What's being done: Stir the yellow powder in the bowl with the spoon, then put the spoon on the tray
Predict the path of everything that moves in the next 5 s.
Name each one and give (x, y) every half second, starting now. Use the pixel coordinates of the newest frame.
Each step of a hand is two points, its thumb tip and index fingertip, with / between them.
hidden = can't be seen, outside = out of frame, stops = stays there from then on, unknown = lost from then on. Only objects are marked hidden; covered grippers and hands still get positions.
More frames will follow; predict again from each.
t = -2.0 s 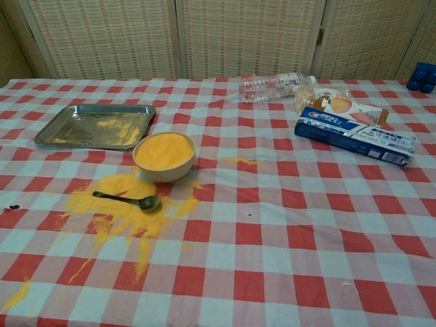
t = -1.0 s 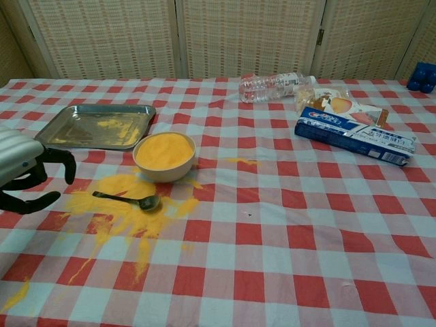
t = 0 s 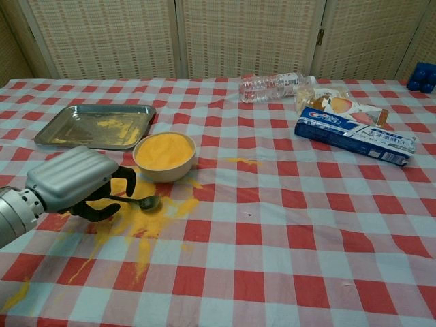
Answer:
metal spoon: (131, 201) (131, 201) (129, 205) (127, 207) (123, 209) (123, 206) (105, 151) (125, 122) (143, 140) (139, 150) (143, 149)
five-fingered robot hand: (118, 206)/(129, 195) (116, 209)/(132, 192) (117, 209)/(124, 201) (115, 209)/(120, 201) (114, 207)/(116, 202) (112, 204)/(115, 198) (99, 153)/(101, 146) (115, 124)/(117, 118) (132, 139)/(135, 133) (127, 149)/(130, 143) (125, 140)/(133, 135)

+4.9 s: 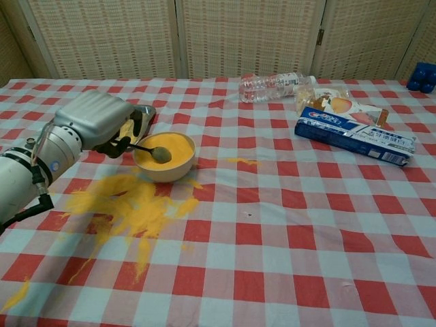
metal spoon: (143, 149) (143, 149) (140, 158) (148, 167) (158, 170) stops
five-fingered robot hand: (128, 140)/(136, 134) (114, 142)/(123, 139) (104, 167)/(116, 161) (113, 188)/(126, 183) (127, 193)/(142, 186) (123, 197)/(148, 174) (130, 204)/(160, 174) (146, 198)/(166, 178) (147, 196)/(160, 184) (146, 193)/(155, 184) (145, 192)/(153, 183)

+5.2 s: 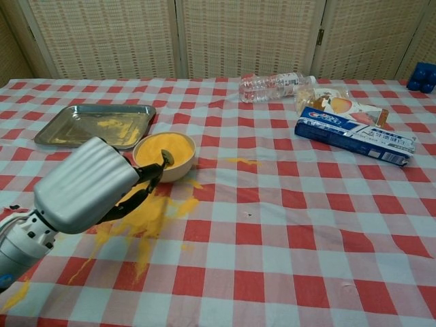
metal spoon: (159, 170) (156, 170) (154, 170) (156, 159) (157, 133) (161, 123) (159, 132) (158, 143) (164, 129) (168, 119) (164, 130)
five-fingered robot hand: (146, 192)/(153, 183) (147, 192)/(153, 185) (149, 189)/(153, 183) (152, 172)/(156, 167) (152, 134)/(157, 127) (155, 110)/(159, 104) (153, 122)/(156, 117) (147, 127)/(150, 122) (156, 109)/(159, 104) (162, 103)/(166, 97) (157, 116)/(160, 111)

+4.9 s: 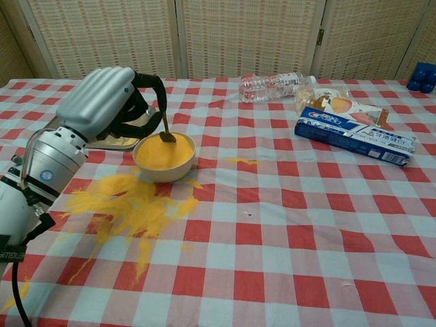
metal spoon: (166, 129) (154, 136) (148, 145) (160, 143) (160, 148) (164, 136) (166, 134) (155, 144) (155, 140) (158, 131) (163, 119)
five-fingered robot hand: (160, 114)/(163, 110) (146, 121)/(150, 116) (136, 130)/(139, 125) (145, 122)/(150, 117) (144, 127)/(148, 122) (145, 112)/(148, 107) (145, 109)/(148, 104) (134, 120)/(137, 114) (135, 114)/(138, 109) (141, 105)/(144, 99) (143, 95)/(146, 90)

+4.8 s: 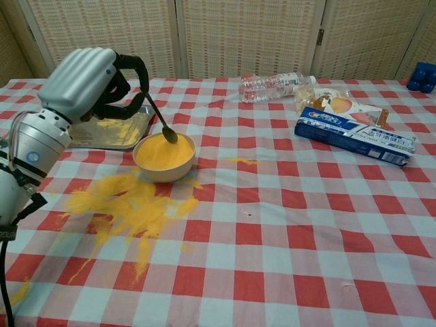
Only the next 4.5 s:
metal spoon: (162, 121) (164, 118) (165, 131) (162, 141) (161, 130) (141, 101) (119, 80) (113, 105) (128, 120) (132, 123)
five-fingered robot hand: (142, 96)/(145, 91) (144, 94)/(147, 89) (145, 112)/(148, 107) (141, 123)/(144, 119) (141, 109)/(144, 104) (122, 77)/(124, 73) (102, 54)/(104, 50) (103, 76)/(106, 69) (99, 70)/(103, 36) (88, 96)/(97, 49)

